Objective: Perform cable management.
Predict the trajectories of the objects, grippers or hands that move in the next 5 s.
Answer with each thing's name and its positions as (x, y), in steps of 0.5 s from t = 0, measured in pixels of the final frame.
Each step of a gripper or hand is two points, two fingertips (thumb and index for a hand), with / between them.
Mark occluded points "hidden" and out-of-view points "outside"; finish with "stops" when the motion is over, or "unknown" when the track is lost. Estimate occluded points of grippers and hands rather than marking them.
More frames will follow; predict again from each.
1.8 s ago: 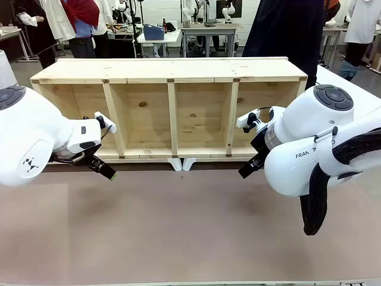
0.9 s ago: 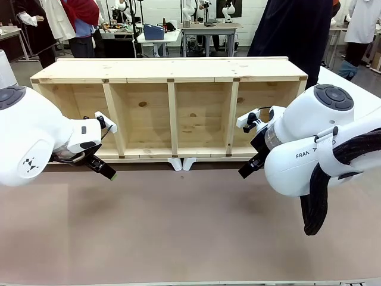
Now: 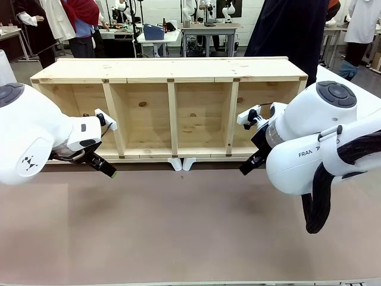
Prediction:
black power cable with plug: hidden hidden hidden (321, 94) (321, 94) (318, 96) (314, 99) hidden hidden hidden hidden
hand on the right: outside outside outside (306, 126)/(314, 128) (304, 126)/(313, 127) (314, 112)/(320, 112) (323, 97)/(328, 96) outside outside outside outside
robot's left gripper: (116, 175)/(97, 163) (110, 162)/(90, 149) (90, 135)/(65, 122) (55, 118)/(24, 104) (15, 118)/outside (17, 131)/outside stops
robot's right gripper: (263, 158)/(243, 172) (271, 142)/(249, 156) (295, 125)/(267, 139) (322, 110)/(291, 124) (345, 112)/(312, 124) (346, 124)/(315, 135) stops

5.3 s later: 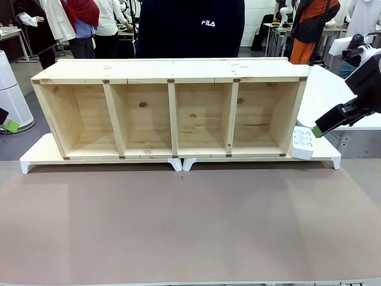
black power cable with plug: hidden hidden hidden (155, 164) (155, 168) (155, 175) (159, 181) (160, 179) (157, 167) (152, 166) (151, 166)

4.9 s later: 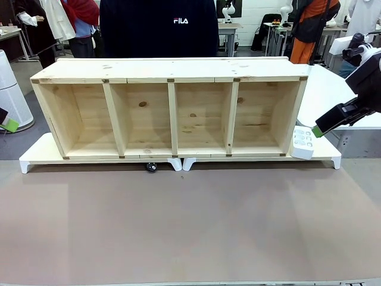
black power cable with plug: (151, 166) (152, 166) (150, 167) (144, 167) (141, 169) (142, 169) hidden (139, 164) (150, 171) (155, 171) (162, 177)

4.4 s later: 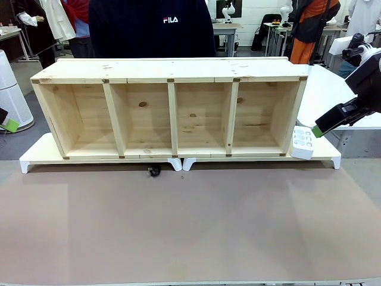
black power cable with plug: (154, 170) (161, 176) (167, 182) (176, 188) (170, 191) (160, 193) (158, 195) stops
robot's right gripper: (347, 122)/(316, 133) (347, 122)/(316, 133) (347, 123)/(316, 133) (347, 122)/(316, 133) (347, 122)/(316, 133) (347, 122)/(316, 133) (347, 122)/(316, 133) (347, 122)/(316, 133) (340, 123)/(310, 136) (317, 118)/(293, 139) (270, 120)/(258, 147)

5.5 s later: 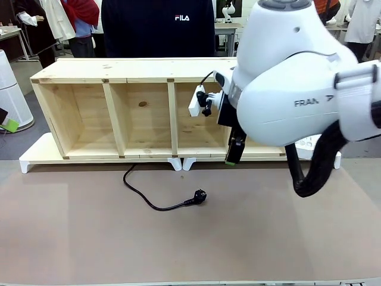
robot's right gripper: (236, 135)/(230, 162) (218, 154)/(214, 179) (203, 177)/(201, 202) (197, 181)/(198, 206) (196, 180)/(196, 204) (196, 180)/(197, 204) (188, 186)/(192, 209) (191, 191)/(196, 212) (189, 193)/(193, 209) (189, 193)/(192, 209) (192, 197)/(194, 207)

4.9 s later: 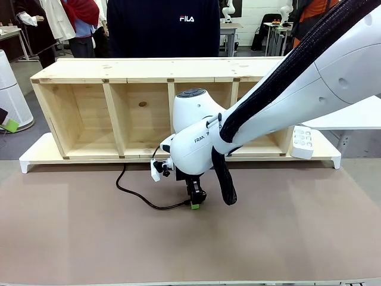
black power cable with plug: (154, 197) (154, 195) (154, 194) (154, 194) (154, 194) (154, 194) (154, 194) (153, 195) (156, 193) (161, 184) (175, 185)
robot's right gripper: (191, 196)/(194, 207) (193, 200)/(194, 203) (193, 199)/(194, 202) (193, 199)/(194, 203) (191, 200)/(192, 204) (192, 199)/(193, 203) (192, 199)/(193, 203) (190, 201)/(191, 204) (190, 204)/(190, 207) (189, 193)/(186, 196) (199, 201)/(195, 204)

